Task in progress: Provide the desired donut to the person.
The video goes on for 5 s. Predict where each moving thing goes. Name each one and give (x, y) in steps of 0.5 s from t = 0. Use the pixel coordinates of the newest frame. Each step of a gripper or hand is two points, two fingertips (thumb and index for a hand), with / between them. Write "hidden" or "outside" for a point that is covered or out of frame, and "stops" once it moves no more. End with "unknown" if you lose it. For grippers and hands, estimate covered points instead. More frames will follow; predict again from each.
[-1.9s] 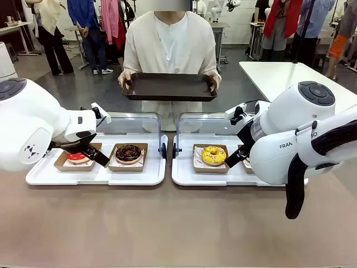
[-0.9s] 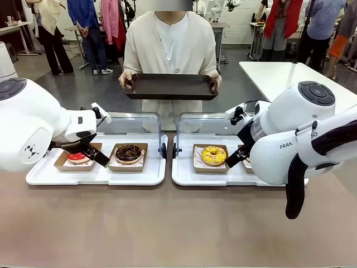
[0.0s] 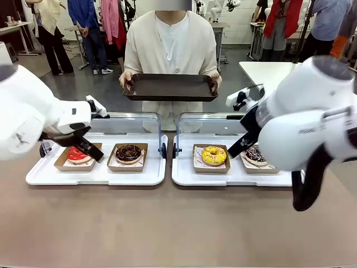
hand on the left: (129, 79)/(128, 88) (129, 79)/(128, 88) (128, 78)/(128, 87) (128, 79)/(128, 88) (129, 80)/(128, 89) (129, 82)/(128, 90) (129, 81)/(128, 90) (130, 80)/(129, 88) (124, 78)/(122, 87) (86, 83)/(81, 97) (65, 86)/(59, 104)
robot's left gripper: (101, 160)/(82, 148) (68, 126)/(47, 112) (65, 110)/(43, 96) (63, 111)/(43, 99) (31, 98)/(37, 89) (9, 101)/(17, 88) (2, 106)/(7, 91) outside outside stops
robot's right gripper: (250, 142)/(231, 155) (293, 124)/(271, 138) (299, 109)/(276, 123) (298, 110)/(280, 124) (310, 94)/(326, 104) (320, 103)/(343, 112) (341, 108)/outside (350, 111)/outside (355, 110)/outside stops

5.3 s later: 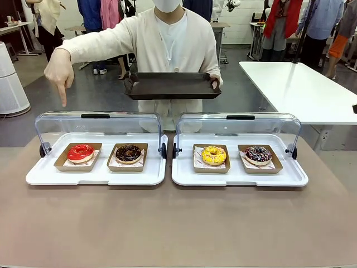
robot's left gripper: outside outside outside outside/(2, 98) (27, 153)/(47, 135) (42, 177)/(58, 156) (41, 176)/(57, 156) (42, 180)/(58, 160) (48, 176)/(62, 159) (51, 176)/(64, 159) (53, 177)/(65, 160)

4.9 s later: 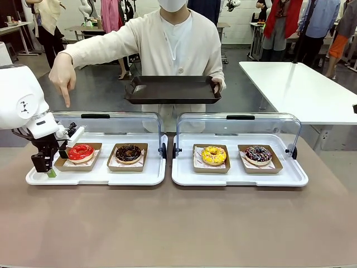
red glazed donut in paper box: (79, 156) (79, 156) (79, 156) (78, 158) (76, 161) (59, 154) (49, 126) (49, 111) (49, 111) (49, 111) (52, 104)
black serving tray: (172, 90) (173, 90) (173, 90) (172, 90) (173, 91) (172, 91) (170, 90) (168, 88) (167, 92) (164, 101) (161, 108)
hand on the left: (71, 89)/(68, 107) (71, 89)/(68, 107) (70, 89)/(66, 107) (73, 88)/(68, 106) (108, 91)/(104, 99) (125, 84)/(124, 93) (126, 80)/(126, 91) (124, 77)/(124, 87) (119, 80)/(119, 91) (113, 89)/(113, 100) (108, 96)/(108, 107)
hand on the right: (213, 79)/(216, 90) (214, 80)/(216, 91) (214, 80)/(216, 91) (213, 80)/(216, 91) (214, 81)/(217, 92) (213, 82)/(216, 93) (213, 81)/(215, 92) (213, 79)/(214, 89) (216, 81)/(216, 93) (218, 88)/(218, 102) (220, 94)/(219, 109)
robot's left gripper: (53, 177)/(66, 160) (61, 171)/(61, 171) (61, 170)/(61, 170) (62, 172)/(62, 172) (60, 173)/(60, 172) (33, 160)/(34, 160) (17, 132)/(17, 132) (18, 117)/(19, 117) stops

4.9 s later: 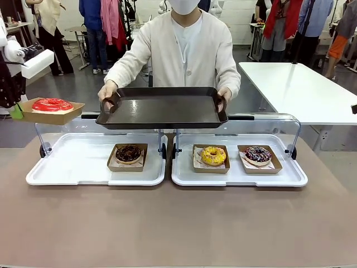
red glazed donut in paper box: (50, 111) (62, 77) (106, 70) (121, 79) (124, 91) (128, 102) (126, 102) (124, 102) (124, 102) (130, 95) (143, 88)
black serving tray: (162, 108) (160, 109) (159, 108) (158, 107) (157, 106) (156, 106) (153, 106) (152, 106) (153, 106) (158, 98) (168, 91)
hand on the left: (108, 95)/(109, 107) (106, 96)/(106, 107) (103, 94)/(104, 106) (101, 94)/(103, 106) (100, 94)/(101, 106) (98, 94)/(100, 106) (95, 94)/(98, 106) (95, 93)/(97, 105) (96, 93)/(99, 103) (104, 86)/(105, 97) (119, 81)/(120, 91)
hand on the right: (220, 94)/(220, 109) (219, 94)/(218, 110) (218, 93)/(217, 109) (217, 92)/(216, 108) (216, 92)/(215, 107) (215, 92)/(214, 107) (213, 92)/(212, 107) (211, 91)/(211, 105) (212, 91)/(211, 105) (215, 85)/(214, 98) (214, 79)/(216, 91)
robot's left gripper: (19, 117)/(19, 117) (28, 84)/(29, 84) (86, 75)/(86, 74) (105, 93)/(105, 93) (111, 103)/(111, 103) (108, 115)/(115, 102) (106, 115)/(115, 100) (105, 115)/(114, 99) (93, 113)/(107, 98) (13, 122)/(40, 102) outside/(17, 121)

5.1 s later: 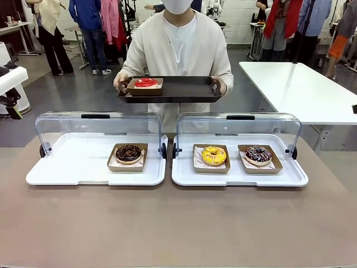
red glazed donut in paper box: (145, 87) (152, 94) (152, 94) (152, 94) (152, 94) (152, 94) (153, 92) (153, 92) (152, 92) (151, 92) (148, 94)
black serving tray: (170, 89) (173, 97) (174, 96) (174, 96) (175, 96) (175, 96) (175, 95) (176, 94) (175, 94) (174, 94) (172, 95)
hand on the left: (122, 80)/(123, 90) (131, 88)/(132, 97) (131, 87)/(132, 96) (131, 87)/(132, 96) (131, 88)/(132, 96) (131, 87)/(132, 96) (128, 84)/(130, 94) (121, 77)/(120, 92) (127, 87)/(126, 107) (126, 90)/(126, 110) (124, 92)/(125, 112)
hand on the right: (214, 78)/(217, 89) (214, 86)/(217, 95) (215, 85)/(216, 96) (214, 85)/(217, 96) (214, 85)/(217, 96) (214, 84)/(217, 95) (215, 85)/(218, 95) (216, 83)/(218, 93) (214, 84)/(217, 94) (213, 84)/(216, 94) (211, 84)/(213, 95)
robot's left gripper: outside/(18, 121) outside/(17, 118) outside/(17, 118) outside/(1, 118) outside outside stops

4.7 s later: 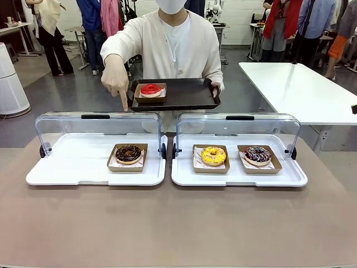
robot's left gripper: outside outside outside (30, 158)/(47, 133) (72, 170)/(86, 150) (78, 164)/(90, 146) (79, 165)/(92, 147) (83, 164)/(95, 145) (97, 170)/(108, 151) (105, 173)/(115, 154) (107, 177)/(116, 159)

